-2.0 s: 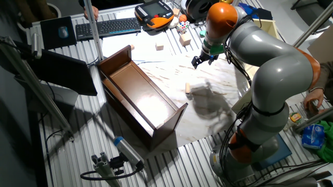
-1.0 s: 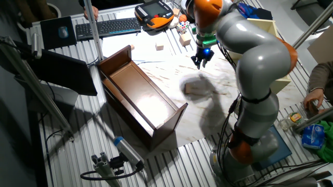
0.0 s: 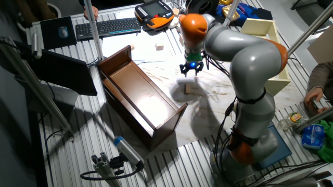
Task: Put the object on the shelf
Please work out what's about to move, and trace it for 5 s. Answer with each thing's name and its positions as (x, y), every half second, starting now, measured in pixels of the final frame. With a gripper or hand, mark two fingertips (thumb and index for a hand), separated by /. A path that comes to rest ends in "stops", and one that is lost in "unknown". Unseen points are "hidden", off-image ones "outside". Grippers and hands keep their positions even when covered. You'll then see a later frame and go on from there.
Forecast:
clear bottle with yellow label: (291, 121) (291, 121) (291, 121) (291, 121) (291, 121) (291, 121) (291, 121) (317, 86) (331, 72) (328, 55) (316, 42)
hand on the right: (317, 101)/(306, 106) (315, 98)/(306, 103) (315, 98)/(306, 103) (314, 98)/(306, 103) (312, 101)/(302, 105) (305, 111)/(290, 113) (299, 119)/(280, 119) (319, 90)/(305, 90) (331, 74)/(326, 70) (329, 59)/(323, 56) (320, 47)/(314, 42)
gripper: (186, 76)/(195, 75) (184, 78)/(194, 77) (182, 81)/(193, 81) (182, 82)/(193, 81) (183, 83)/(193, 82) (182, 84)/(192, 83) (181, 84)/(191, 84) (181, 85)/(191, 83) (182, 86)/(192, 86) (182, 88)/(192, 88) (184, 89)/(191, 88)

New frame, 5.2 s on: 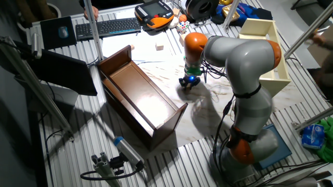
small wooden block: (188, 88) (186, 89) (185, 91) (186, 92) (186, 92) (184, 91) (183, 91) (182, 91) (182, 89) stops
gripper: (185, 89)/(190, 89) (182, 90)/(186, 90) (182, 93)/(186, 93) (182, 93)/(186, 93) (182, 93)/(186, 93) (182, 93)/(185, 93) (179, 93)/(182, 93) (178, 94)/(182, 94) (179, 89)/(183, 88) stops

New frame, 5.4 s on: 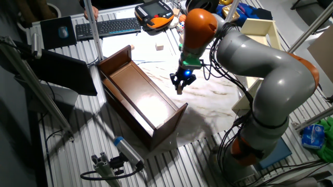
small wooden block: (179, 88) (177, 91) (175, 92) (176, 90) (176, 90) (176, 90) (165, 89) (157, 89) (149, 90) stops
gripper: (177, 89)/(181, 89) (173, 91)/(178, 92) (172, 92)/(177, 93) (173, 91)/(178, 91) (173, 91)/(177, 91) (172, 91)/(177, 91) (163, 89)/(168, 89) (152, 90)/(157, 91) (146, 90)/(150, 90) (144, 90)/(150, 91) (149, 84)/(159, 85)

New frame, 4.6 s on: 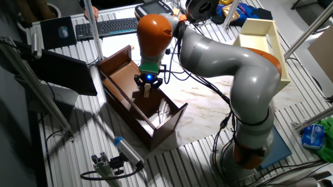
hand on the left: (97, 15)/(96, 20) (97, 15)/(96, 20) (97, 15)/(96, 20) (97, 15)/(96, 20) (97, 15)/(96, 20) (100, 12)/(99, 19) (116, 12)/(116, 20) (123, 17)/(123, 24) (123, 17)/(123, 24) (125, 14)/(126, 21) (116, 11)/(114, 19)
gripper: (144, 90)/(150, 91) (151, 83)/(160, 83) (159, 79)/(168, 78) (166, 79)/(174, 77) (169, 81)/(175, 78) (173, 81)/(175, 80) (176, 82)/(176, 82) stops

